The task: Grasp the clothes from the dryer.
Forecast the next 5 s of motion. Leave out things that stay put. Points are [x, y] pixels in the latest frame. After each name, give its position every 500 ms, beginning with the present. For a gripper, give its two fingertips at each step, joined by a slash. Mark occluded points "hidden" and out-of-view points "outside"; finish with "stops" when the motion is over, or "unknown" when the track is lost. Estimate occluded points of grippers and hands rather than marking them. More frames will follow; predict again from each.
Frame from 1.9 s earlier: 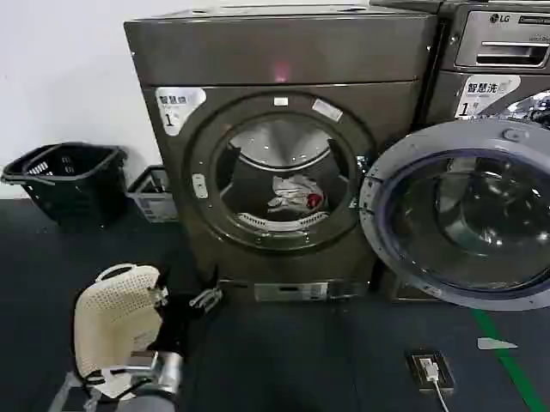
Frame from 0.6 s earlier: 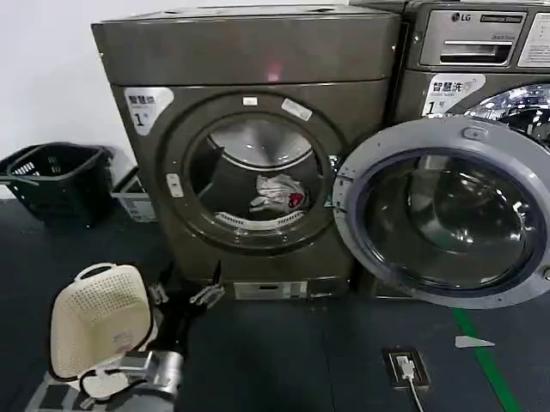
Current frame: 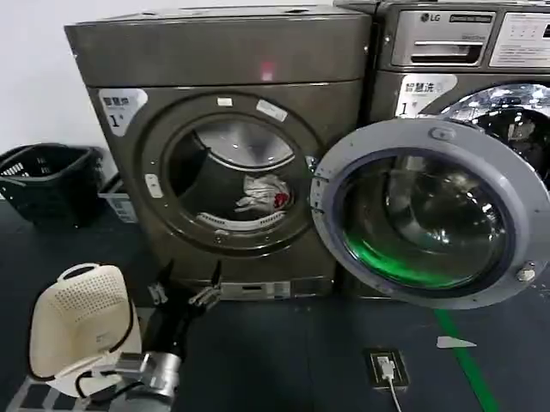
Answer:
grey and red clothes: [264, 194] [255, 193] [250, 194] [250, 197] [252, 206] [254, 213] [256, 221] [255, 230] [253, 241] [251, 254] [250, 270]

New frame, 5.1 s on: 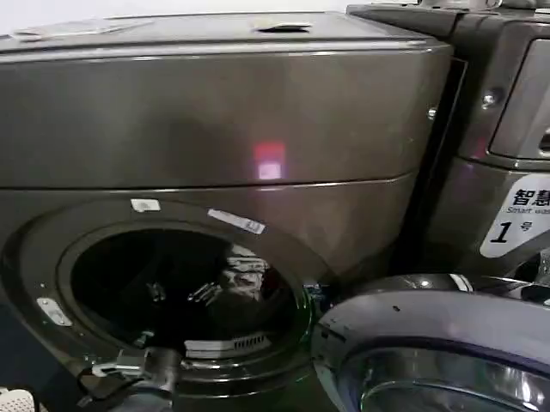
grey and red clothes: [249, 273] [249, 271] [249, 271] [249, 271] [249, 272] [250, 273] [251, 275] [248, 272] [244, 269] [240, 266] [235, 263]
black robot gripper: [168, 256]/[217, 257] [177, 242]/[218, 244] [198, 239]/[235, 243] [213, 236]/[244, 242] [219, 248]/[246, 253] [224, 258]/[247, 261] [229, 267]/[248, 269] [228, 258]/[243, 260] [226, 249]/[238, 252] [223, 241]/[232, 243] [214, 236]/[222, 238]

